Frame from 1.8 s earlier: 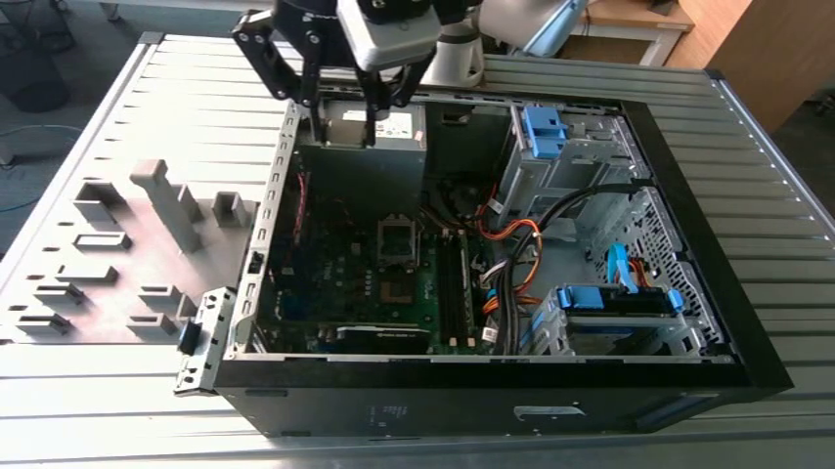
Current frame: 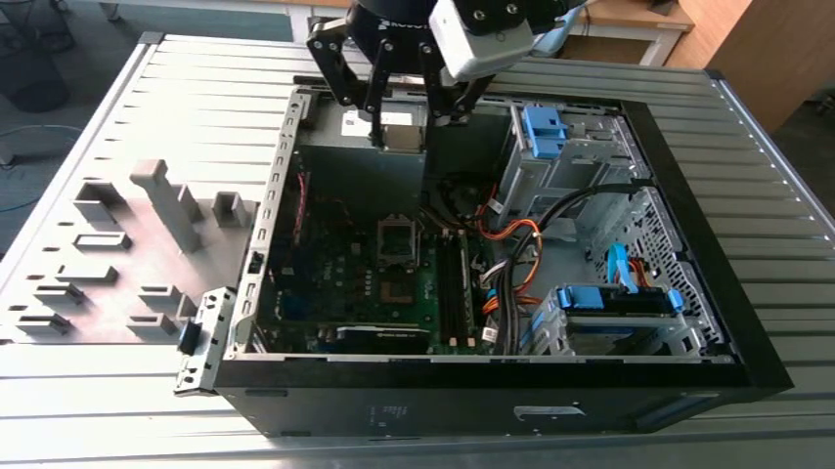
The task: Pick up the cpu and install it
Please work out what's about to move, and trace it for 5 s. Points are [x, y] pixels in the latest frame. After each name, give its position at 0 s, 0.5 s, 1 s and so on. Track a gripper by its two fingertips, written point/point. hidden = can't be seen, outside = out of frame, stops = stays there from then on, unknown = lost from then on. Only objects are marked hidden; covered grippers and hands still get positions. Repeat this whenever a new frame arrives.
square silver CPU: [402, 138] [402, 142] [401, 146] [401, 150] [401, 155] [401, 160] [401, 165] [400, 170] [399, 175] [399, 180] [398, 185]
gripper: [425, 142]/[383, 140] [426, 143]/[383, 140] [425, 147]/[383, 144] [424, 153]/[383, 150] [424, 159]/[383, 157] [423, 165]/[383, 162] [422, 169]/[382, 166] [422, 173]/[382, 170] [421, 178]/[382, 176] [420, 183]/[382, 181] [420, 187]/[382, 185]

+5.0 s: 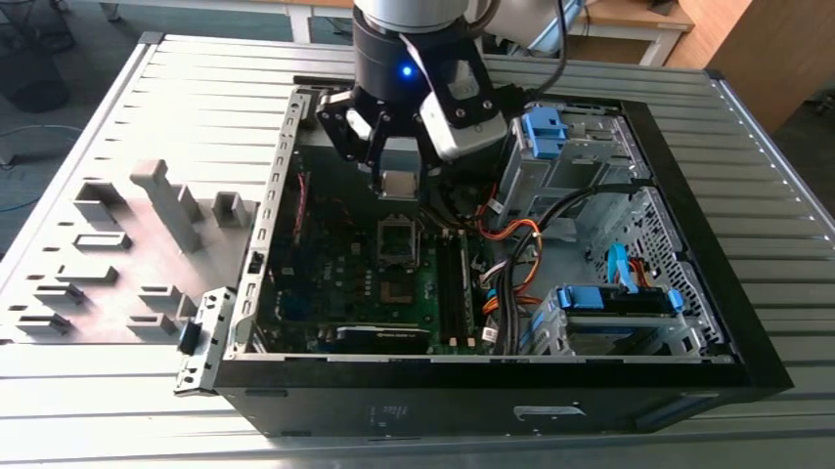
square silver CPU: [398, 185] [398, 189] [398, 193] [398, 197] [397, 200] [397, 203] [397, 206] [396, 208] [395, 211] [395, 216] [395, 221]
gripper: [420, 187]/[382, 185] [419, 192]/[382, 190] [419, 196]/[382, 194] [418, 199]/[381, 198] [418, 203]/[381, 201] [417, 206]/[381, 204] [417, 208]/[381, 207] [417, 210]/[381, 209] [416, 213]/[381, 212] [416, 218]/[381, 217] [415, 224]/[381, 223]

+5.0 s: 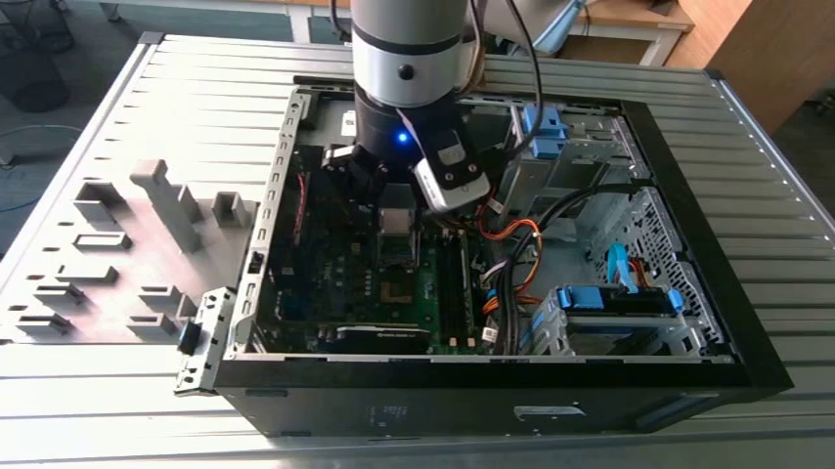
square silver CPU: [395, 221] [394, 226] [394, 231] [393, 236] [393, 237] [393, 239] [393, 240] [393, 242] [392, 244] stops
gripper: [415, 224]/[381, 223] [414, 229]/[380, 228] [414, 234]/[380, 233] [413, 238]/[380, 238] [412, 242]/[379, 242] [411, 245]/[379, 244] [411, 246]/[379, 245] stops

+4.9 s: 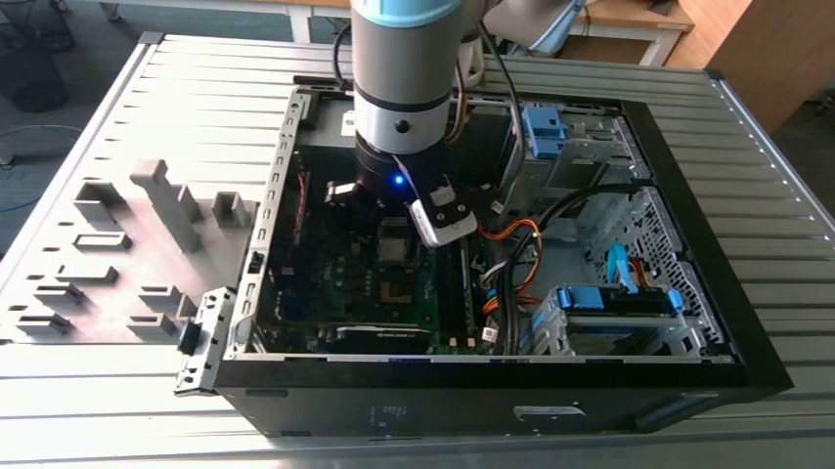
square silver CPU: [391, 249] [391, 251] [390, 255] [390, 261] [390, 268] [390, 274] [391, 278] [392, 280] stops
gripper: [410, 252]/[378, 251] [410, 253]/[378, 252] [410, 258]/[377, 257] [409, 265]/[377, 264] [409, 271]/[377, 271] [409, 277]/[377, 277] [410, 281]/[378, 281] [413, 283]/[381, 282] stops

